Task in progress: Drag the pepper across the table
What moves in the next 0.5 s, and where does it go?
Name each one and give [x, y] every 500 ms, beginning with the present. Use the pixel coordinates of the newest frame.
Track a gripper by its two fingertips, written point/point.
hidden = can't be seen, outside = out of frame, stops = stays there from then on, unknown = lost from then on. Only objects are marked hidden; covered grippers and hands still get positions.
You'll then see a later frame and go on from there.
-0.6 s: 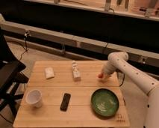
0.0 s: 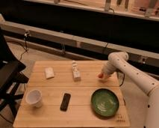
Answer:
small red pepper: [101, 76] [105, 76]
robot's right gripper: [103, 76]/[102, 75] [107, 77]/[106, 76]

